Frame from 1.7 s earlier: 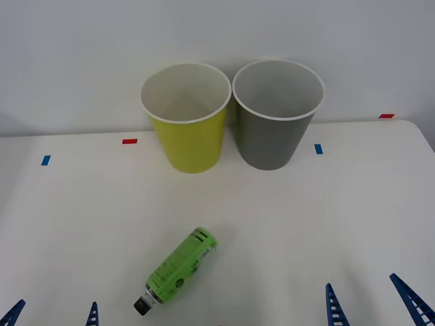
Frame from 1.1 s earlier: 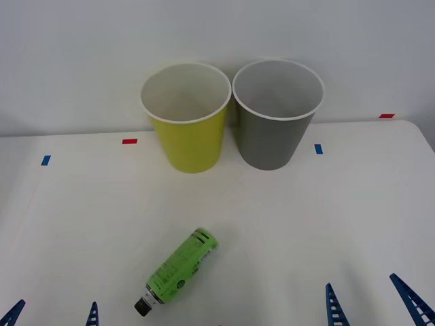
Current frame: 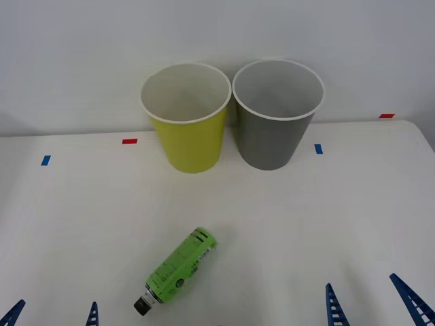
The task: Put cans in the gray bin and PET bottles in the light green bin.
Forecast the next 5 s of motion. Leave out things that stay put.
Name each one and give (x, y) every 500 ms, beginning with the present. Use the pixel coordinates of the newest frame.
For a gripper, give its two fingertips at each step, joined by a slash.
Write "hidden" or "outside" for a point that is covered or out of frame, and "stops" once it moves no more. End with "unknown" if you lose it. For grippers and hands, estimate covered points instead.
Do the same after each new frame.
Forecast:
robot's left gripper: (91, 306)/(25, 303) (91, 306)/(25, 303) (91, 306)/(25, 303) (91, 306)/(25, 304) (79, 315)/(14, 308) (91, 316)/(37, 293) (105, 305)/(60, 271) (118, 300)/(76, 266) (134, 291)/(96, 254) (133, 289)/(96, 254) (134, 281)/(98, 246)

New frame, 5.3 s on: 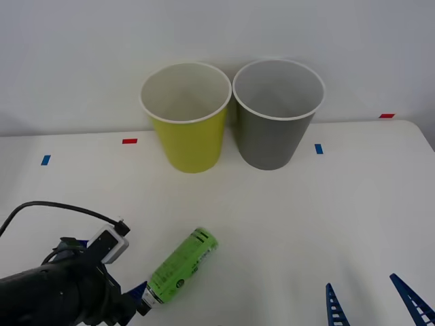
robot's left gripper: (143, 283)/(108, 247) (153, 280)/(118, 245) (156, 271)/(119, 238) (165, 267)/(128, 235) (183, 264)/(146, 234) (194, 264)/(156, 236) (201, 265)/(162, 238) (205, 263)/(167, 238) (211, 266)/(173, 240) (215, 263)/(178, 236) (219, 265)/(183, 238)

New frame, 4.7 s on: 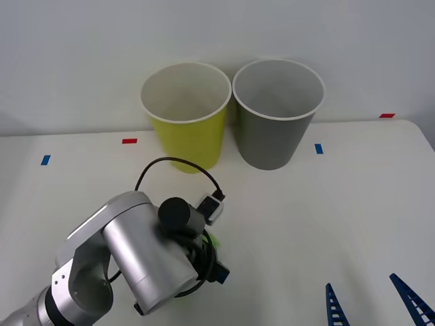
green-labeled PET bottle: (178, 269) (178, 269) (178, 269) (178, 269) (178, 268) (177, 266) (175, 257) (172, 245) (168, 223) (163, 189) (155, 150)
robot's left gripper: (216, 264)/(180, 237) (216, 266)/(181, 239) (207, 268)/(174, 240) (208, 271)/(174, 243) (208, 269)/(178, 244) (195, 256)/(190, 251) (196, 246)/(191, 242) (188, 228)/(183, 224) (187, 208)/(181, 204) (184, 168)/(178, 163) (174, 133)/(167, 129)

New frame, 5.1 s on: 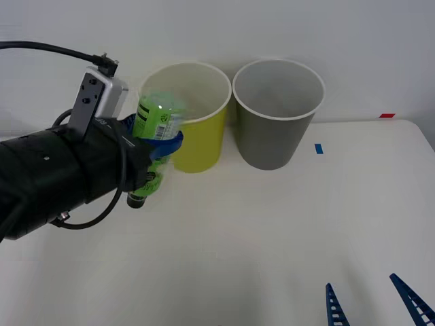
green-labeled PET bottle: (154, 145) (142, 103) (130, 61) (140, 17) (168, 3) (183, 3) (192, 6) (192, 10) (193, 14) (193, 52) (192, 128)
robot's left gripper: (172, 127)/(165, 123) (149, 78)/(141, 74) (147, 39)/(139, 34) outside outside outside outside outside outside outside outside

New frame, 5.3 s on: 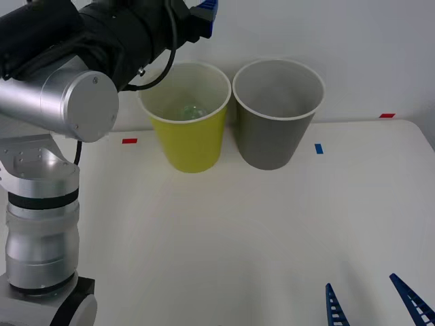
green-labeled PET bottle: (191, 128) (194, 127) (198, 123) (200, 121) (200, 121) (197, 125) (196, 126) (197, 125) (199, 123) stops
robot's left gripper: outside (171, 30)/(109, 12) (128, 75)/(65, 60) (102, 117)/(41, 108) (95, 158)/(37, 154) (90, 174)/(31, 170) (90, 215)/(32, 211) (99, 265)/(40, 260) (106, 294)/(44, 290) (109, 300)/(45, 296) (109, 300)/(45, 296)

